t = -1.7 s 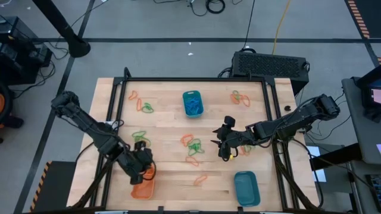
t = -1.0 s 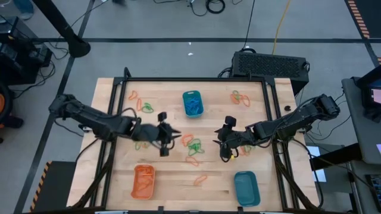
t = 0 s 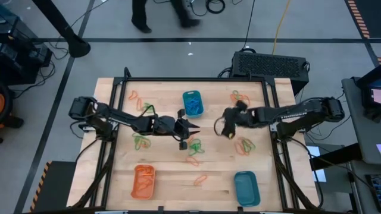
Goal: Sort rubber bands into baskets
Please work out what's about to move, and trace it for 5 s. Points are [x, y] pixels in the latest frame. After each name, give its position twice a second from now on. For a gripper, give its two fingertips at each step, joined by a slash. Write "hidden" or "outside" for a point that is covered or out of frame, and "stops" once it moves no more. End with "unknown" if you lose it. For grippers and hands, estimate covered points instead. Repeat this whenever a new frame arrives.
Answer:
orange rubber band: [245, 101] hidden hidden [245, 102] [242, 102] [233, 104] [223, 119] [214, 129] [211, 131] stops
robot's left gripper: [200, 127]/[200, 131] [201, 128]/[201, 132] [201, 128]/[201, 132] [200, 128]/[200, 132] [200, 128]/[200, 132] [200, 127]/[200, 131] [208, 124]/[209, 129] [209, 124]/[210, 131] [209, 125]/[210, 133] [209, 129]/[209, 130] [209, 129]/[209, 129]
robot's right gripper: [224, 120]/[228, 114] [242, 100]/[247, 96] [244, 100]/[249, 96] [242, 103]/[246, 100] [243, 104]/[243, 104] [235, 106]/[235, 106] [217, 125]/[217, 125] [213, 133]/[213, 133] stops

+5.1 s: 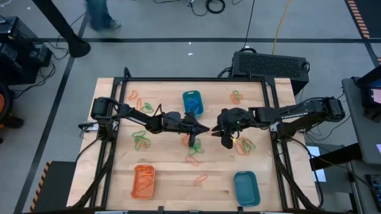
orange rubber band: [211, 133] hidden hidden hidden hidden [143, 181] stops
robot's left gripper: [209, 129]/[209, 129] [192, 151]/[192, 151] [155, 179]/[155, 179] [147, 181]/[147, 181] [146, 178]/[146, 181] [158, 165]/[158, 167] [181, 144]/[181, 147] [186, 140]/[186, 142] stops
robot's right gripper: [212, 134]/[212, 131] [219, 144]/[218, 137] [216, 145]/[214, 138] [214, 145]/[213, 137] [214, 145]/[213, 137] [218, 118]/[219, 111] [218, 116]/[220, 110] [216, 121]/[217, 115] stops

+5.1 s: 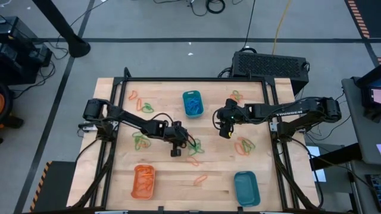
orange rubber band: [187, 139] [167, 160] [152, 174] [148, 176] stops
robot's left gripper: [186, 142]/[186, 142] [173, 158]/[173, 158] [143, 180]/[143, 180] [142, 178]/[142, 179] [143, 176]/[143, 180] [148, 172]/[148, 176] [179, 158]/[178, 163] [191, 160]/[190, 164] [193, 162]/[191, 166] [191, 161]/[190, 165] [190, 165]/[190, 165]

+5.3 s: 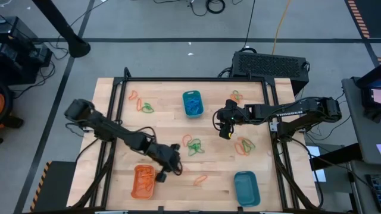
orange rubber band: [183, 168] [151, 176] [149, 177] [147, 179] stops
robot's left gripper: [181, 172]/[181, 172] [145, 179]/[145, 179] [143, 177]/[143, 178] [144, 174]/[144, 176] [152, 160]/[152, 164] [138, 134]/[139, 137] [136, 134]/[137, 136] [140, 136]/[141, 139] [140, 134]/[141, 140] [140, 136]/[140, 142] [138, 139]/[138, 139]

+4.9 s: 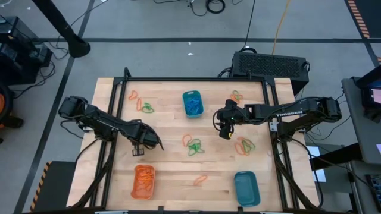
orange rubber band: hidden hidden hidden [142, 168] [143, 172] [143, 176] stops
robot's left gripper: [139, 139]/[139, 139] [142, 138]/[142, 138] [141, 144]/[141, 144] [145, 169]/[145, 169] [141, 175]/[141, 175] [139, 170]/[140, 175] [142, 168]/[142, 172] [152, 147]/[154, 151] [166, 115]/[167, 119] [177, 100]/[178, 105] [173, 105]/[173, 109]
robot's right gripper: [215, 123]/[217, 117] [216, 124]/[217, 117] [216, 124]/[217, 117] [215, 125]/[216, 119] [215, 127]/[216, 120] [214, 126]/[216, 120] [214, 126]/[215, 120] [214, 126]/[215, 120] [214, 119]/[216, 112] [230, 100]/[234, 96] [231, 99]/[235, 95]

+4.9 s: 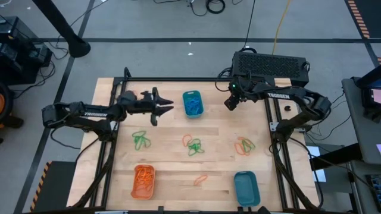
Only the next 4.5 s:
orange rubber band: hidden hidden hidden hidden hidden hidden hidden hidden [218, 105] [214, 119]
robot's left gripper: [174, 103]/[174, 108] [174, 110]/[173, 115] [174, 111]/[174, 116] [174, 111]/[174, 116] [174, 111]/[174, 116] [174, 111]/[174, 116] [175, 112]/[174, 117] [175, 112]/[174, 117] [175, 111]/[174, 116] [189, 114]/[189, 119]
robot's right gripper: [231, 99]/[235, 95] [231, 98]/[235, 94] [233, 101]/[237, 98] [233, 99]/[235, 98] [231, 98]/[235, 96] [228, 100]/[232, 97] [228, 100]/[232, 97] [232, 100]/[232, 99] [222, 99]/[222, 98] [210, 116]/[210, 116]

